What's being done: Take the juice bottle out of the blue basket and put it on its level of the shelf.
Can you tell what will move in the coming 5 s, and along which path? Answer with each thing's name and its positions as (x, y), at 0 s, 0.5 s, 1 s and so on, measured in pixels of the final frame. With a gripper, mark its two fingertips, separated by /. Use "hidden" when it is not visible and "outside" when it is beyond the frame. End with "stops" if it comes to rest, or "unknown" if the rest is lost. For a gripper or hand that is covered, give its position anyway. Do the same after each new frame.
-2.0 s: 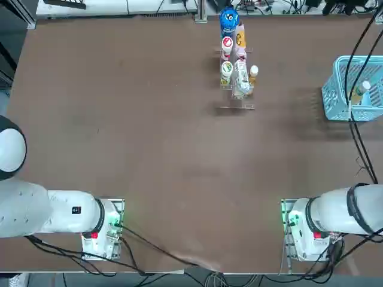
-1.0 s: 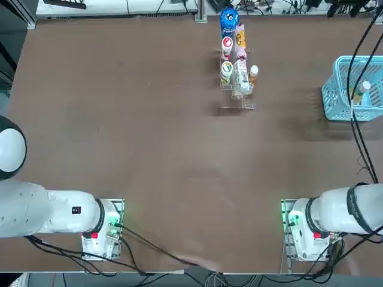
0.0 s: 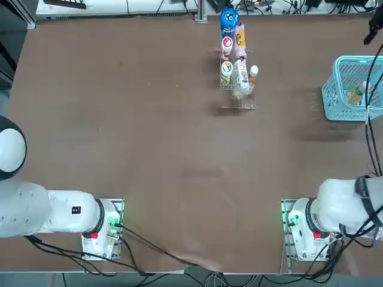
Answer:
right gripper: (366, 44)/(382, 48) (366, 57)/(382, 61) (363, 69)/(380, 71) (360, 78)/(378, 79) (359, 81)/(377, 81) (357, 83)/(375, 83) (355, 85)/(372, 86) (355, 87)/(371, 88) (354, 88)/(370, 89) (354, 90)/(369, 91) (354, 91)/(369, 92)

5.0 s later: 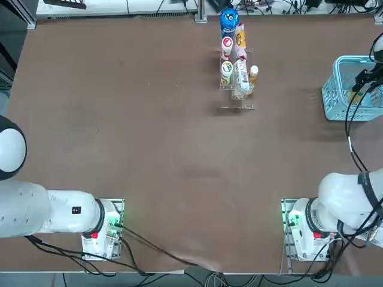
yellow juice bottle with white cap: (359, 93) (359, 93) (358, 93) (360, 90) (369, 77) (374, 55) (352, 34) (314, 34) (291, 34) (273, 41) (263, 44)
right gripper: (354, 91)/(369, 92) (355, 91)/(367, 91) (355, 90)/(366, 90) (360, 84)/(370, 84) (370, 74)/(378, 75) outside (356, 23)/(364, 23) (316, 24)/(323, 23) (293, 29)/(298, 26) (273, 38)/(278, 33) (264, 42)/(268, 37)

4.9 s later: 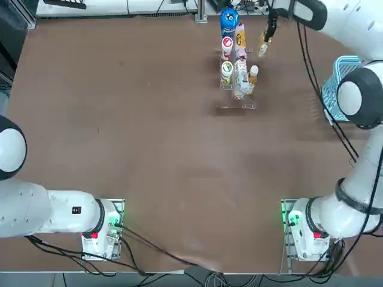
yellow juice bottle with white cap: (264, 44) (257, 45) (255, 48) (253, 51) (252, 54) stops
right gripper: (266, 42)/(270, 36) (259, 44)/(262, 38) (257, 47)/(259, 40) (255, 50)/(257, 43) (254, 52)/(256, 45) (254, 53)/(255, 46) (253, 54)/(254, 47) (252, 55)/(253, 47) (253, 55)/(254, 42) (257, 50)/(258, 35) (266, 39)/(266, 22)

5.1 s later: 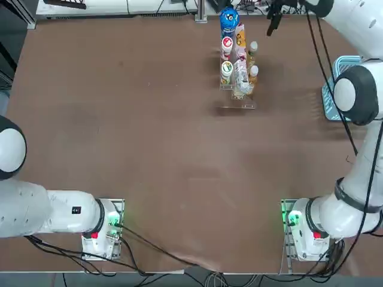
right gripper: (269, 35)/(269, 19) (283, 24)/(286, 8) (293, 19)/(302, 8) (303, 13)/(318, 8) (314, 16)/(333, 13) (323, 17)/(344, 15) (328, 18)/(350, 17) (331, 21)/(354, 22) (332, 22)/(355, 26) stops

